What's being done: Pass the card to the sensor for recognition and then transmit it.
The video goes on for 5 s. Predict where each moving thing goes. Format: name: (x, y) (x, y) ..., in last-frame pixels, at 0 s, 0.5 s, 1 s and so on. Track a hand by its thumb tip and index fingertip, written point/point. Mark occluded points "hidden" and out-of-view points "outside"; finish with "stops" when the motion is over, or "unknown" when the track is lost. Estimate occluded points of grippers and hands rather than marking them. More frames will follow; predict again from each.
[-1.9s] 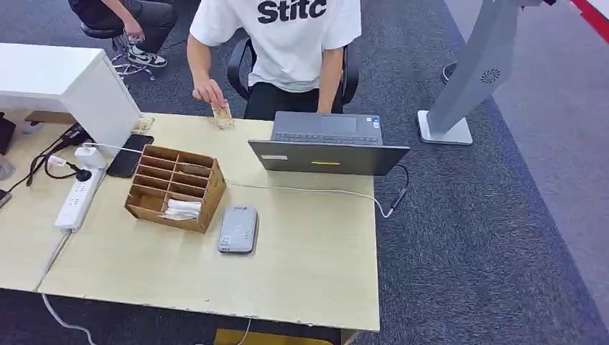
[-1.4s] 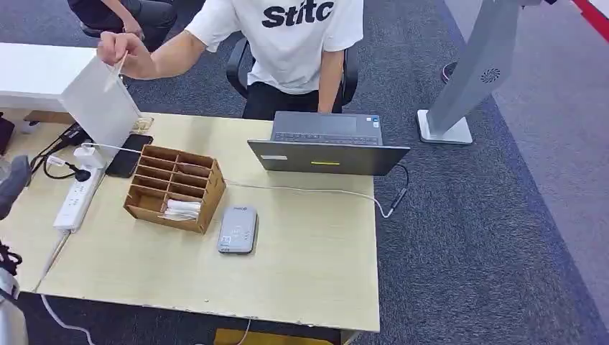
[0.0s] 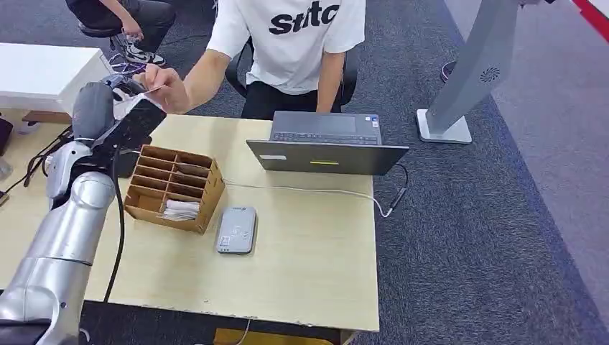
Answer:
yellow printed card: (143, 94) (141, 94) (175, 117) (226, 156) (237, 176) (229, 185) (227, 193) (229, 201) (233, 212) (234, 218) (235, 221)
wooden desk organizer: (176, 188) (176, 188) (176, 188) (176, 188) (175, 188) (172, 187) (167, 186) stops
robot hand: (131, 99)/(132, 87) (130, 99)/(131, 85) (168, 121)/(167, 108) (225, 160)/(223, 146) (236, 179)/(237, 166) (230, 189)/(231, 177) (228, 197)/(229, 186) (229, 205)/(230, 194) (233, 216)/(234, 204) (235, 222)/(236, 210) (236, 226)/(237, 213)
human hand on the left: (152, 94)/(151, 85) (188, 124)/(174, 122) (198, 133)/(181, 134) (196, 136)/(182, 137) (190, 143)/(177, 145) (185, 146)/(171, 150) (178, 147)/(160, 150) (168, 145)/(146, 146) (159, 143)/(135, 141) stops

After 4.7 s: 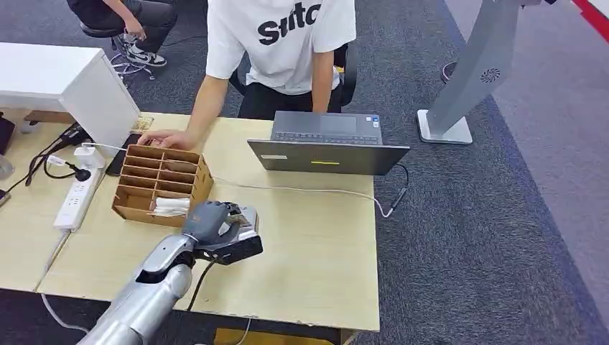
yellow printed card: (235, 220) (235, 222) (221, 209) (183, 171) (98, 119) (76, 103) (106, 84) (224, 134) stops
robot hand: (236, 225)/(237, 213) (237, 226)/(238, 213) (224, 213)/(224, 200) (184, 175)/(183, 162) (102, 124)/(100, 108) (79, 108)/(78, 93) (90, 112)/(87, 74) (119, 133)/(113, 71) (181, 181)/(188, 122) (173, 199)/(185, 141) (166, 218)/(181, 160)
human hand on the left: (163, 146)/(139, 143) (163, 146)/(139, 144) (163, 146)/(139, 144) (158, 129)/(138, 131) (105, 104)/(100, 123) (85, 97)/(84, 112) (107, 82)/(94, 94) (222, 132)/(218, 143) (226, 141)/(220, 148) (266, 130)/(263, 138) (307, 120)/(307, 128)

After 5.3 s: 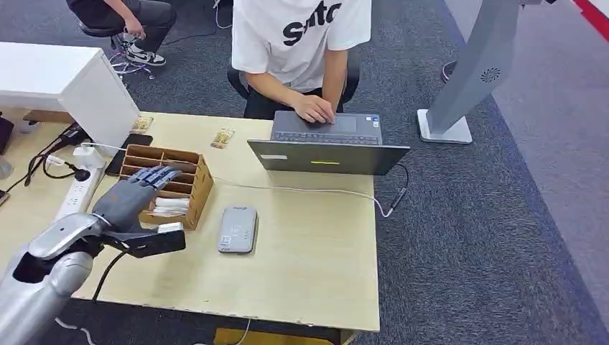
thin brown card: hidden hidden hidden hidden hidden hidden hidden hidden (108, 150) (62, 106) (85, 85)
robot hand: (162, 229)/(179, 172) (150, 230)/(164, 177) (156, 238)/(167, 186) (166, 240)/(175, 198) (170, 226)/(175, 204) (171, 217)/(174, 205) (171, 216)/(174, 205) (157, 198)/(158, 186) (116, 154)/(114, 142) (69, 109)/(69, 98) (73, 85)/(60, 57)
human hand on the left: (331, 113)/(333, 122) (239, 127)/(225, 133) (176, 143)/(158, 147) (176, 148)/(161, 151) (175, 149)/(160, 153) (175, 150)/(159, 153) (175, 150)/(160, 153) (172, 145)/(156, 151) (146, 131)/(135, 140) (72, 99)/(74, 111) (95, 81)/(92, 91)

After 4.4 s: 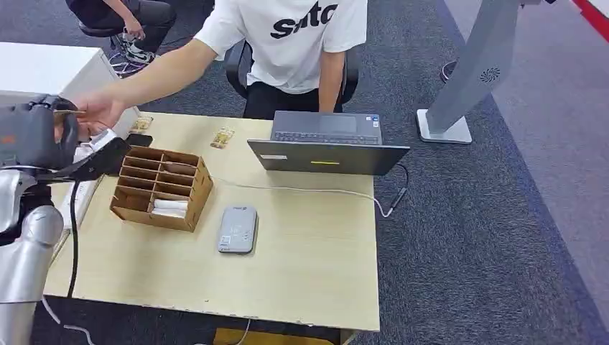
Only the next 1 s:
thin brown card: (63, 112) (57, 78) (197, 112)
robot hand: (70, 116)/(70, 106) (66, 81)/(64, 67) (103, 101)/(46, 18)
human hand on the left: (72, 106)/(76, 118) (69, 73)/(67, 84) (199, 110)/(194, 118)

